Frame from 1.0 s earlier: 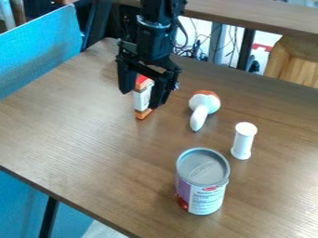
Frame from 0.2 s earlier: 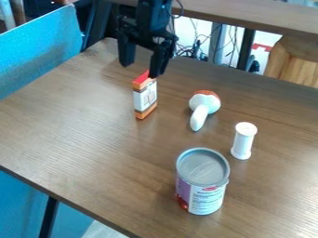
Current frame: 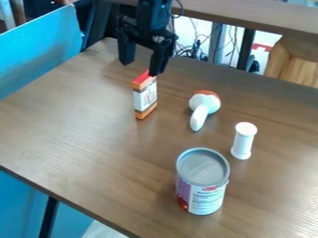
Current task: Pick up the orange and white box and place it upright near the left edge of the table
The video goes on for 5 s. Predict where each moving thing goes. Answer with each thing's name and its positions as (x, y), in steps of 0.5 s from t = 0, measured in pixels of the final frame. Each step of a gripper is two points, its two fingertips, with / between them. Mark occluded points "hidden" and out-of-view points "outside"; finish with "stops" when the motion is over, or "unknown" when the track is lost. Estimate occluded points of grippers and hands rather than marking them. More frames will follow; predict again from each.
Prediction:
orange and white box: (145, 95) (145, 95) (145, 95) (141, 93) (142, 93) (97, 83) (33, 80) (27, 100) (28, 104) stops
black robot gripper: (126, 64)/(155, 75) (123, 68)/(150, 78) (126, 77)/(153, 87) (130, 84)/(146, 89) (132, 85)/(146, 89) (84, 75)/(99, 80) (19, 72)/(35, 77) (12, 93)/(27, 98) (12, 103)/(30, 109) (13, 87)/(40, 97) (23, 69)/(50, 80)

